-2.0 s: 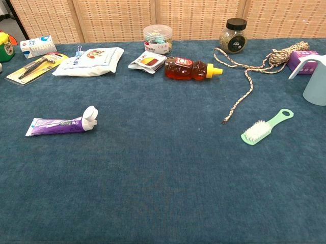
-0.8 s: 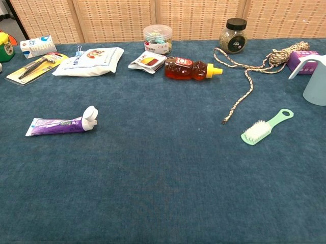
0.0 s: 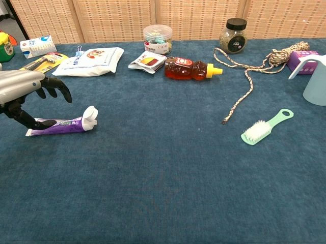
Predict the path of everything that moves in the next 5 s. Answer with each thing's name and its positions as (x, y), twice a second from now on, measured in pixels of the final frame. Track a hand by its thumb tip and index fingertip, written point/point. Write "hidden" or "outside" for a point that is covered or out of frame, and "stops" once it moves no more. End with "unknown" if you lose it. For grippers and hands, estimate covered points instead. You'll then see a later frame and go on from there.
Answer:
purple toothpaste tube: (64, 125) (64, 125) (64, 125) (64, 125) (65, 127) (68, 124) (71, 112) (68, 88) (75, 82) (91, 71) (103, 66)
left robot hand: (56, 122)/(70, 102) (66, 128)/(80, 110) (72, 131)/(84, 115) (77, 131)/(86, 115) (78, 131)/(86, 116) (82, 128)/(91, 113) (87, 116)/(97, 101) (86, 93)/(101, 78) (94, 87)/(109, 72) (107, 77)/(124, 61) (121, 71)/(139, 57)

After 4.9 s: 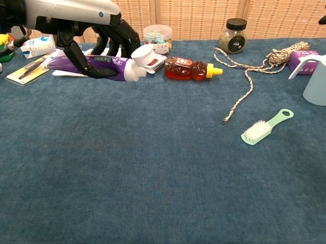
purple toothpaste tube: (99, 66) (121, 65) (144, 68) (155, 67) (164, 73) (171, 75) (175, 75) (176, 76) (178, 75) (177, 75) (174, 74)
left robot hand: (117, 72)/(134, 57) (140, 71)/(158, 56) (160, 75)/(179, 64) (171, 75)/(189, 64) (180, 82)/(197, 71) (189, 83)/(205, 73) (193, 85)/(208, 75) (194, 86)/(209, 76) (197, 85)/(210, 76) (196, 85)/(210, 75) (192, 84)/(206, 74)
right robot hand: (325, 97)/(319, 22) (319, 117)/(284, 45) (302, 120)/(267, 51) (295, 129)/(261, 65) (287, 126)/(252, 56) (278, 129)/(242, 58) (270, 130)/(234, 61) (266, 130)/(230, 61) (262, 134)/(225, 67) (258, 138)/(221, 71) (257, 138)/(221, 71)

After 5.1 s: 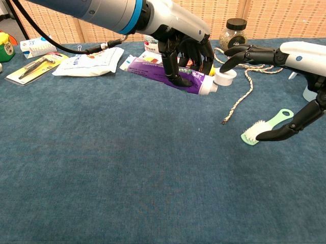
purple toothpaste tube: (173, 74) (172, 72) (173, 65) (156, 60) (141, 57) (142, 57) (153, 58) (165, 62) (166, 61) (161, 57) (162, 57)
left robot hand: (192, 84)/(205, 74) (192, 79)/(205, 69) (194, 72)/(208, 60) (173, 67)/(188, 55) (159, 63)/(173, 50) (160, 61)/(174, 49) (171, 63)/(184, 51) (185, 67)/(197, 55) (187, 68)/(198, 55) (181, 64)/(192, 50) (183, 63)/(194, 50)
right robot hand: (257, 138)/(221, 71) (257, 141)/(224, 83) (252, 142)/(222, 93) (270, 133)/(239, 63) (282, 113)/(264, 42) (315, 38)/(280, 27) (325, 5)/(286, 19) (324, 0)/(283, 17) (295, 0)/(258, 13) (240, 0)/(226, 18) (216, 0)/(212, 17)

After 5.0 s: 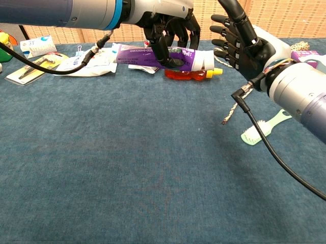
purple toothpaste tube: (162, 57) (165, 57) (170, 57) (172, 57) (176, 57) (178, 57) (179, 57) (180, 59) (169, 54) (141, 63) (123, 97)
left robot hand: (183, 63)/(194, 50) (186, 63)/(196, 49) (191, 63)/(200, 49) (194, 63)/(202, 49) (199, 63)/(207, 49) (201, 63)/(208, 49) (201, 62)/(208, 48) (203, 62)/(210, 48) (192, 57)/(200, 43) (165, 66)/(173, 53) (137, 87)/(151, 75)
right robot hand: (216, 0)/(212, 17) (210, 0)/(208, 17) (220, 0)/(206, 15) (228, 0)/(206, 12) (226, 0)/(206, 13) (228, 0)/(207, 11) (222, 0)/(206, 12) (221, 0)/(207, 13) (223, 0)/(213, 13) (229, 0)/(228, 11) (240, 0)/(242, 8)

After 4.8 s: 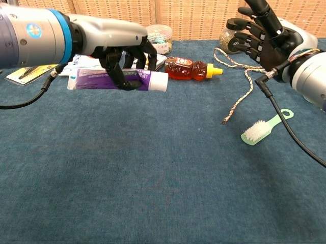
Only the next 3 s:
purple toothpaste tube: (117, 80) (132, 123) (135, 122) stops
left robot hand: (142, 83)/(151, 71) (129, 91)/(152, 80) (81, 63)/(105, 42) (52, 45)/(77, 19) outside outside outside
right robot hand: (238, 0)/(238, 10) (243, 0)/(247, 5) (256, 40)/(263, 8) (283, 72)/(290, 14) (313, 84)/(315, 20) outside outside

